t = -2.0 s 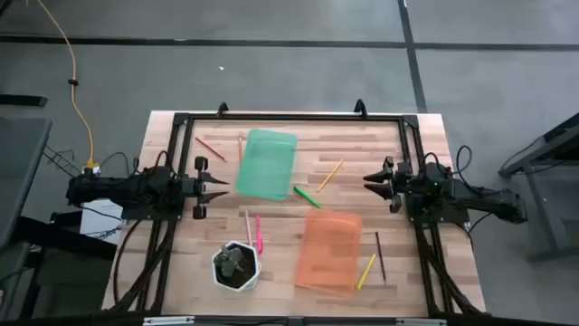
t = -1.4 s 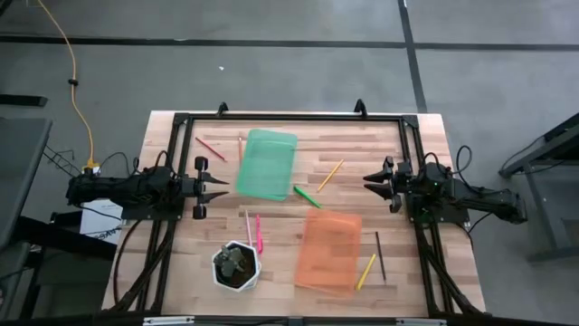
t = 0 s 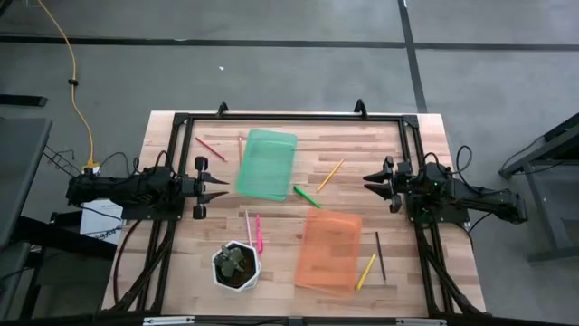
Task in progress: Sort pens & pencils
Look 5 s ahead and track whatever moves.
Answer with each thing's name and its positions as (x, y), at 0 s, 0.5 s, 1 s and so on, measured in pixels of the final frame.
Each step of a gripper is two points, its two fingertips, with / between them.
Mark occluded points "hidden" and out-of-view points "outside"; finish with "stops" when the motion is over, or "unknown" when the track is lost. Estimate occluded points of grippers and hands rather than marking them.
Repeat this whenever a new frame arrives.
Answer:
robot's left gripper: (230, 185)/(229, 192) (230, 185)/(229, 193) (230, 185)/(229, 192) (230, 185)/(229, 192) (228, 182)/(228, 190) (222, 171)/(222, 178) (211, 160)/(211, 167) (235, 158)/(234, 166) (240, 160)/(239, 168) (225, 161)/(225, 168) (217, 169)/(218, 176)
robot's right gripper: (363, 186)/(362, 180) (363, 186)/(363, 180) (377, 164)/(375, 159) (380, 163)/(377, 160) (383, 155)/(380, 152) (406, 139)/(403, 135) (379, 132)/(378, 127) (351, 142)/(353, 137) (339, 162)/(340, 155) (317, 178)/(319, 173) (319, 179)/(320, 173)

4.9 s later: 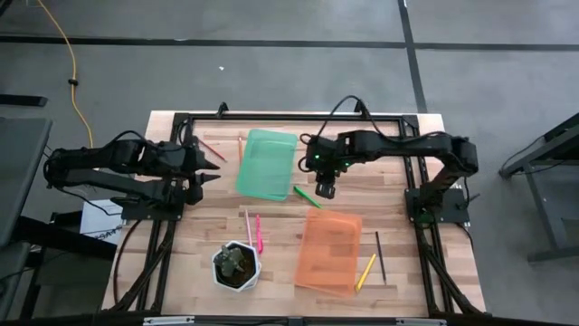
robot's left gripper: (219, 169)/(220, 176) (215, 171)/(215, 178) (217, 174)/(218, 181) (216, 175)/(218, 181) (216, 176)/(217, 182) (216, 177)/(217, 183) (217, 174)/(219, 180) (217, 176)/(218, 182) (217, 180)/(217, 186) stops
robot's right gripper: (317, 180)/(318, 174) (326, 176)/(326, 170) (329, 180)/(327, 174) (326, 179)/(324, 174) (327, 176)/(324, 171) (323, 177)/(325, 172) (309, 165)/(315, 165) (322, 165)/(328, 167) (329, 165)/(334, 168) stops

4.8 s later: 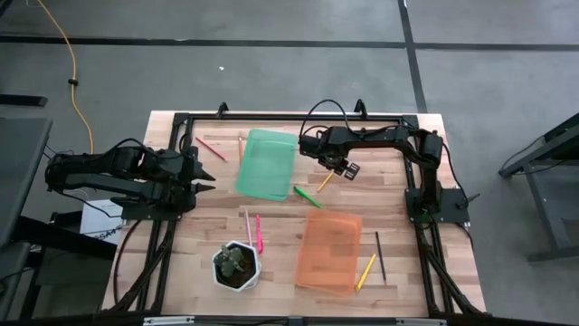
robot's right gripper: (330, 167)/(335, 170) (329, 166)/(335, 169) (344, 146)/(349, 149) (367, 144)/(373, 148) (344, 165)/(349, 170) (331, 171)/(335, 176) (329, 172)/(334, 176) (330, 172)/(335, 176) (327, 170)/(332, 174) (326, 173)/(330, 177) (327, 174)/(332, 178)

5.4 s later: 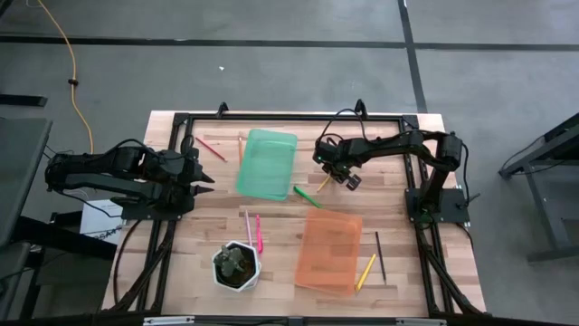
yellow pencil: (330, 176) (330, 176) (330, 176) (330, 176) (331, 176) (332, 176) (333, 176) (332, 175) (325, 165) (318, 156) (311, 148)
robot's right gripper: (328, 174)/(332, 177) (327, 174)/(330, 176) (328, 174)/(331, 177) (327, 175)/(331, 178) (329, 171)/(333, 174) (331, 175)/(334, 178) (330, 175)/(334, 178) (331, 176)/(331, 176) (325, 165)/(325, 165) (319, 153)/(319, 153) (310, 148)/(310, 148)

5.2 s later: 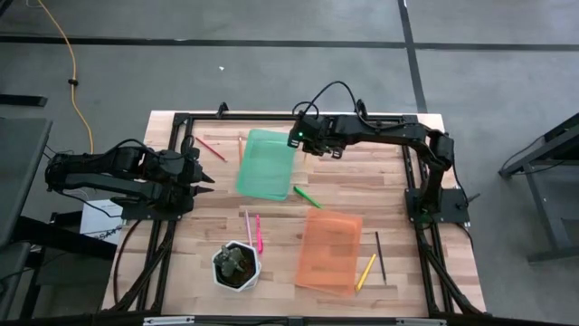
yellow pencil: (308, 145) (288, 155) (285, 156) (282, 160) (280, 167) stops
robot's right gripper: (306, 149)/(306, 149) (288, 153)/(288, 153) (285, 154)/(285, 154) (280, 153)/(283, 153) (298, 155)/(302, 155) (320, 161)/(325, 162) (350, 182)/(355, 182) (360, 216)/(365, 217) (369, 229)/(374, 230) (388, 208)/(393, 209) (388, 213)/(393, 215)

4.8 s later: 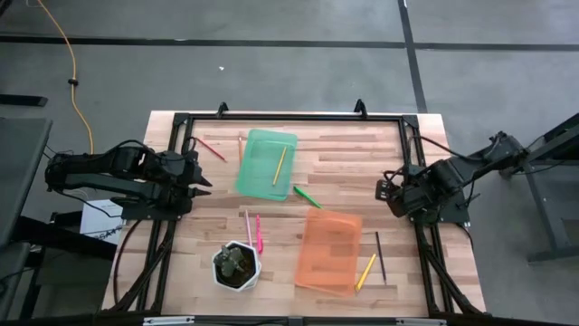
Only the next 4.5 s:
robot's right gripper: (391, 202)/(396, 204) (389, 225)/(392, 226) (386, 237)/(390, 238) (382, 243)/(387, 243) (378, 247)/(383, 247) (379, 248)/(384, 248) (380, 246)/(384, 246) (379, 243)/(384, 243) (382, 242)/(387, 242) (385, 241)/(390, 241)

